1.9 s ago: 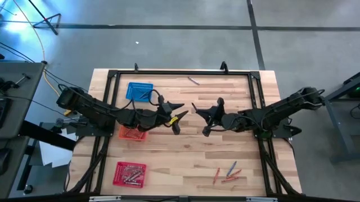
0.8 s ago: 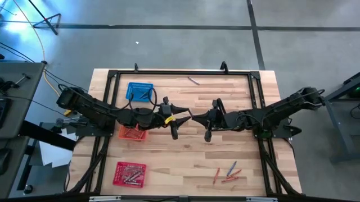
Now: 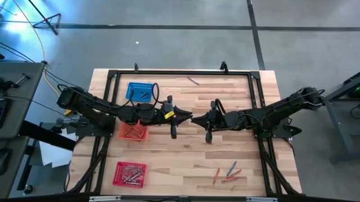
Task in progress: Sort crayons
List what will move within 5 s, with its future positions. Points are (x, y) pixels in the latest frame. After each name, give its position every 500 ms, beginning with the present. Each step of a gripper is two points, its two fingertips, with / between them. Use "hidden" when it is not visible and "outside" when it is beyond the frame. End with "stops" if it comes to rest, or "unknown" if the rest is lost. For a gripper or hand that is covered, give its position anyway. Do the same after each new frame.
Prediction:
blue crayon: (191, 117) (191, 117) (192, 118) hidden hidden (141, 91) (141, 93) stops
robot's left gripper: (193, 113)/(193, 114) (193, 114)/(193, 114) (192, 113)/(192, 113) (166, 89)/(166, 89) (145, 81)/(146, 81) (137, 83)/(137, 83) (136, 82)/(139, 85) (174, 98)/(175, 100) (183, 136)/(183, 139) (185, 155)/(185, 158) (184, 155)/(185, 158)
robot's right gripper: (192, 121)/(192, 121) (192, 121)/(192, 120) (191, 123)/(193, 116) (201, 120)/(204, 113) (205, 119)/(207, 114) (205, 118)/(208, 113) (205, 118)/(208, 113) (212, 124)/(214, 120) (223, 145)/(225, 141) (223, 162)/(223, 157) (223, 162)/(221, 158)

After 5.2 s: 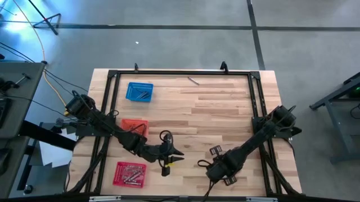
orange crayon: hidden hidden hidden hidden hidden hidden hidden (196, 157) (195, 151) (193, 143) (176, 143)
robot's left gripper: (184, 156)/(184, 159) (183, 159)/(183, 162) (183, 158)/(183, 161) (183, 158)/(183, 161) (183, 158)/(183, 161) (183, 158)/(183, 161) (183, 158)/(183, 161) (187, 161)/(187, 164) (189, 159)/(188, 165) (192, 145)/(192, 153) (192, 140)/(193, 148)
robot's right gripper: (220, 168)/(218, 164) (220, 177)/(217, 173) (219, 178)/(217, 174) (217, 177)/(215, 174) (214, 173)/(214, 173) (211, 172)/(211, 172) (208, 163)/(208, 163) (195, 156)/(195, 156) (196, 151)/(196, 151) (194, 142)/(194, 142) (198, 140)/(198, 139)

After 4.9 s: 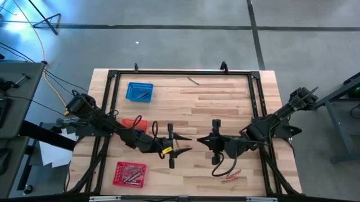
robot's left gripper: (192, 140)/(193, 148) (184, 133)/(186, 140) (168, 148)/(166, 154) (170, 138)/(168, 143) (177, 139)/(172, 142) (172, 140)/(171, 141) (176, 137)/(176, 137) (152, 129)/(152, 129) (129, 127)/(129, 127) (129, 128)/(129, 129) (129, 127)/(130, 130)
robot's right gripper: (197, 140)/(197, 140) (199, 138)/(199, 138) (201, 140)/(201, 140) (215, 148)/(216, 143) (218, 150)/(218, 145) (218, 150)/(218, 145) (217, 149)/(217, 144) (217, 150)/(217, 145) (216, 148)/(216, 143) stops

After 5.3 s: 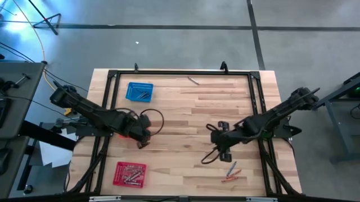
blue crayon: (231, 168) (231, 168) (231, 168) (231, 168) hidden hidden hidden hidden hidden hidden (207, 152)
robot's left gripper: (143, 128)/(145, 132) (179, 142)/(179, 146) (183, 150)/(183, 154) (186, 151)/(186, 155) (185, 151)/(186, 155) (184, 155)/(184, 159) (179, 138)/(180, 142) (162, 126)/(164, 128) (156, 128)/(158, 130) (175, 128)/(176, 131) (170, 114)/(171, 117)
robot's right gripper: (213, 149)/(213, 144) (223, 136)/(224, 131) (236, 165)/(237, 161) (242, 170)/(242, 165) (237, 168)/(234, 164) (231, 167)/(229, 163) (229, 164)/(229, 164) (221, 163)/(221, 162) (207, 158)/(207, 158) (209, 154)/(209, 154) (210, 150)/(210, 150)

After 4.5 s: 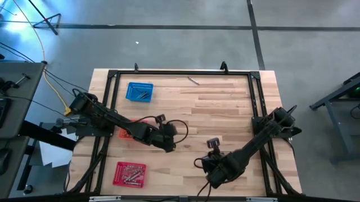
blue crayon: hidden (207, 152) (204, 149) (196, 144) (199, 132) (201, 128) (200, 131) (199, 138) (197, 139) (193, 139) (191, 141)
robot's left gripper: (175, 128)/(176, 131) (170, 114)/(171, 117) (169, 114)/(171, 117) (175, 116)/(177, 119) (178, 123)/(179, 126) (179, 134)/(181, 137) (188, 138)/(189, 142) (190, 135)/(191, 141) (191, 134)/(192, 141) (192, 137)/(192, 144) (192, 138)/(192, 142)
robot's right gripper: (209, 154)/(209, 154) (210, 150)/(210, 150) (207, 147)/(207, 147) (197, 143)/(197, 143) (199, 129)/(199, 129) (201, 126)/(201, 126) (200, 127)/(200, 127) (199, 135)/(199, 135) (197, 137)/(197, 137) (193, 138)/(193, 138) (190, 140)/(190, 140)

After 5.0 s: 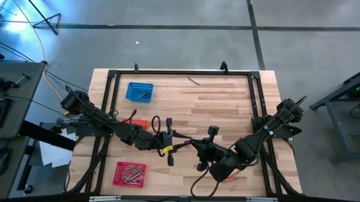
robot's left gripper: (192, 138)/(192, 142) (192, 142)/(192, 142) (192, 142)/(192, 142) (191, 136)/(191, 136) (170, 105)/(170, 106) (150, 94)/(150, 94) (150, 93)/(150, 93) (150, 81)/(150, 81) (141, 81)/(141, 82) (140, 86)/(140, 86) (139, 87)/(140, 88)
robot's right gripper: (190, 140)/(190, 140) (190, 141)/(190, 141) (189, 143)/(191, 138) (190, 145)/(193, 137) (202, 143)/(206, 136) (205, 143)/(209, 136) (205, 143)/(208, 136) (205, 142)/(208, 135) (206, 145)/(209, 138) (206, 147)/(209, 140) (206, 150)/(209, 143)

